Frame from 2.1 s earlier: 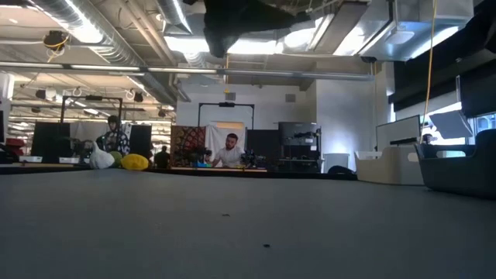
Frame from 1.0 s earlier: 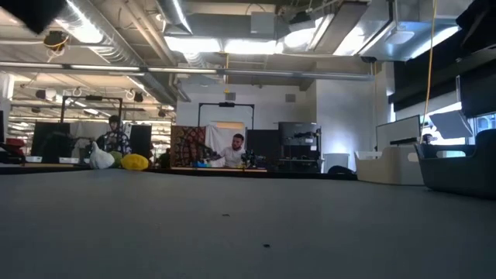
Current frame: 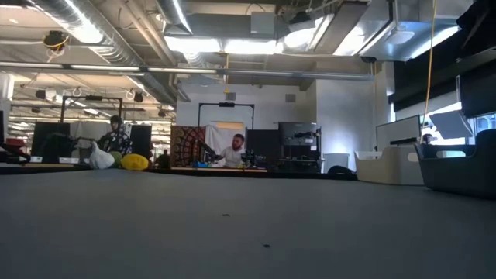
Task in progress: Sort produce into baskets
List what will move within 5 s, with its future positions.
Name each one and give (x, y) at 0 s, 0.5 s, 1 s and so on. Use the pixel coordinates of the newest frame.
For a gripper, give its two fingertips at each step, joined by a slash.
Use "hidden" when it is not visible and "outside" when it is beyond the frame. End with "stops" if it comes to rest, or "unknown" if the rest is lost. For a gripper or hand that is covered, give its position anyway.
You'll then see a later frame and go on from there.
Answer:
robot's left gripper: outside outside outside outside outside outside outside outside outside outside (165, 20)/outside
robot's right gripper: outside/(471, 51) outside/(471, 52) outside/(471, 52) outside/(471, 52) outside/(471, 52) outside/(473, 52) outside/(474, 54) outside/(474, 55) outside/(477, 56) outside/(475, 52) outside/(442, 28)

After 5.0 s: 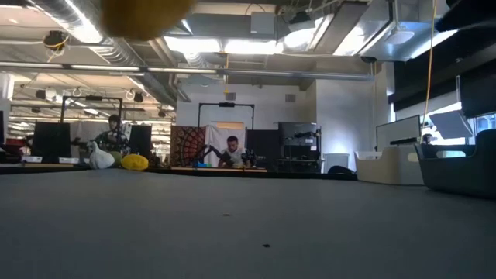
orange fruit: (146, 6) hidden hidden hidden hidden hidden hidden hidden hidden (363, 8) (425, 65)
robot's left gripper: (165, 20)/outside outside outside outside outside outside outside outside outside (267, 10)/outside (264, 20)/outside
robot's right gripper: outside/(442, 28) outside/(384, 14) outside/(359, 24) outside/(348, 1) outside outside/(327, 1) outside outside outside (358, 4)/(350, 20) (427, 74)/(421, 83)

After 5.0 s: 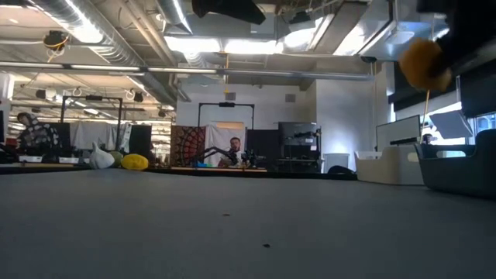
orange fruit: (425, 65) (443, 84) (460, 103) (477, 122) (484, 138) hidden hidden hidden hidden hidden hidden
robot's left gripper: (264, 20)/outside (264, 20)/outside (264, 20)/outside (264, 22)/outside (264, 22)/outside (264, 22)/outside (265, 27)/(277, 0) (245, 65)/(258, 51) (181, 101)/(191, 106) (144, 106)/(150, 115) (131, 112)/(137, 120)
robot's right gripper: (427, 74)/(421, 83) (468, 105)/(470, 108) (481, 122)/(485, 124) outside outside outside/(494, 132) (399, 88)/(393, 96) (352, 65)/(348, 74) (339, 84)/(336, 91) (337, 82)/(335, 90) (341, 87)/(338, 93)

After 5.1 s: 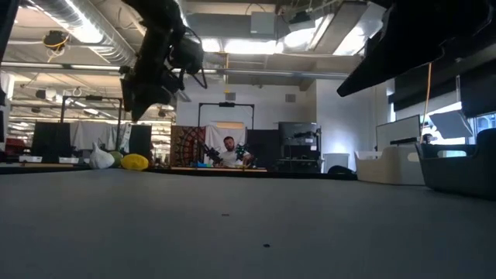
white garlic bulb: (101, 158) (101, 158) (101, 159) (101, 159) (105, 154) (128, 132) (151, 110) (216, 75) (267, 31) (291, 20) (312, 10)
robot's left gripper: (128, 112)/(134, 121) (102, 127)/(109, 137) (99, 142)/(97, 153) (94, 148)/(89, 157) (92, 151)/(91, 153) (106, 135)/(106, 135) (137, 109)/(137, 109) (203, 91)/(203, 91) (250, 42)/(250, 41) (268, 46)/(269, 44) (295, 32)/(296, 30)
robot's right gripper: (343, 89)/(339, 94) (342, 91)/(339, 94) (338, 101)/(335, 104) (337, 101)/(335, 104) (336, 101)/(334, 104) (336, 100)/(334, 104) (359, 80)/(348, 93) (360, 49)/(349, 70) (332, 33)/(329, 58) outside/(309, 33) outside/(305, 29)

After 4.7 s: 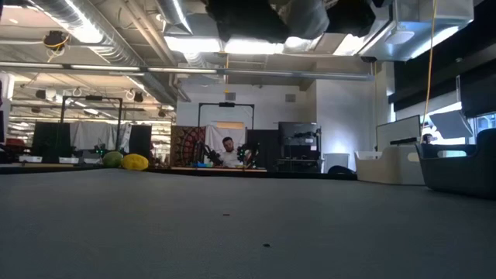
white garlic bulb: (306, 16) (316, 5) (314, 9) (333, 41) (352, 73) (371, 105) (384, 128) (394, 144) hidden hidden hidden
robot's left gripper: (286, 39)/(287, 38) (298, 25)/(299, 23) (296, 31)/(297, 29) (287, 46)/(292, 37) (280, 57)/(284, 51) (279, 58)/(283, 52) (279, 58)/(283, 51) (279, 58)/(283, 51) (279, 58)/(283, 51) (278, 59)/(284, 51) (271, 75)/(277, 70)
robot's right gripper: outside/(305, 29) outside/(304, 30) (307, 0)/(305, 21) (320, 21)/(318, 36) (350, 66)/(357, 61) (366, 109)/(375, 102) (374, 132)/(384, 126) (384, 154)/(393, 146) (384, 160)/(395, 148) (370, 132)/(383, 122) (350, 83)/(360, 91)

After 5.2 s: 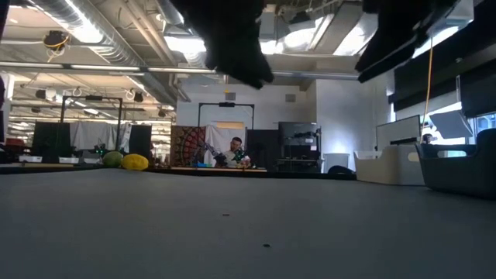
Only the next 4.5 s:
yellow lemon: (135, 162) (135, 162) (135, 162) (135, 162) (135, 162) (133, 163) (145, 155) (180, 116) (223, 60) (265, 2)
robot's left gripper: (262, 87)/(272, 80) (211, 114)/(219, 118) (175, 121)/(178, 131) (152, 133)/(154, 142) (140, 150)/(140, 160) (134, 159)/(134, 166) (143, 155)/(143, 161) (180, 119)/(182, 121) (223, 74)/(225, 70) outside
robot's right gripper: (355, 70)/(359, 82) (365, 76)/(361, 85) (362, 93)/(356, 94) (361, 93)/(354, 93) (360, 92)/(354, 93) (358, 92)/(353, 92) (361, 92)/(355, 94) (361, 91)/(356, 95) (330, 62)/(334, 72) (304, 14)/(311, 36)

